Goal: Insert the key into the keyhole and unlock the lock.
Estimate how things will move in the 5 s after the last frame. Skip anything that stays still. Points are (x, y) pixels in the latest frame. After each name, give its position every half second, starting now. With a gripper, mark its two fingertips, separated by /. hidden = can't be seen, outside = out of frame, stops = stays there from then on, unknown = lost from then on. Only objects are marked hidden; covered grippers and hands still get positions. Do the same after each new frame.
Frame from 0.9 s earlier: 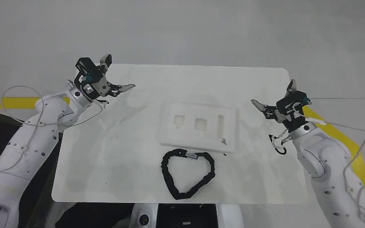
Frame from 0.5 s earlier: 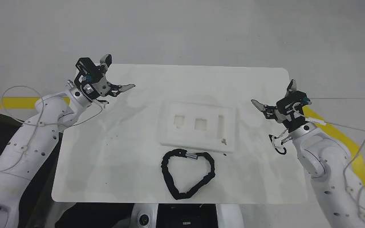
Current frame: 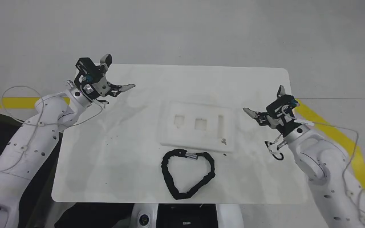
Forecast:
small metal key: (224, 141) (224, 141) (224, 141) (224, 141) (224, 141) (224, 141) (224, 141) (224, 141) (228, 140) (232, 138) (236, 136)
white foam tray: (199, 126) (199, 126) (199, 126) (199, 126) (199, 126) (199, 126) (199, 126) (199, 126) (202, 125) (205, 125) (209, 124)
robot's right gripper: (242, 111)/(275, 88) (219, 141)/(244, 115) (212, 154)/(235, 131) (211, 154)/(234, 131) (209, 159)/(232, 139) (209, 155)/(233, 140) (215, 146)/(227, 140) (218, 145)/(227, 141) (223, 142)/(224, 142) (227, 139)/(227, 139) (236, 137)/(236, 137)

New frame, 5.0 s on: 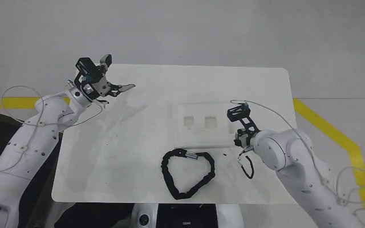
small metal key: (236, 136) (236, 134) (232, 131) (238, 127) stops
robot's left gripper: (109, 55)/(135, 87) (109, 55)/(135, 87) (109, 55)/(135, 87) (109, 55)/(135, 87) (114, 58)/(138, 90) (159, 98)/(164, 138) (183, 130)/(175, 170) (187, 141)/(173, 178) (188, 143)/(174, 179) (195, 153)/(178, 187) (190, 144)/(176, 177)
robot's right gripper: (236, 137)/(236, 137) (237, 134)/(237, 134) (234, 132)/(234, 132) (241, 130)/(241, 130) stops

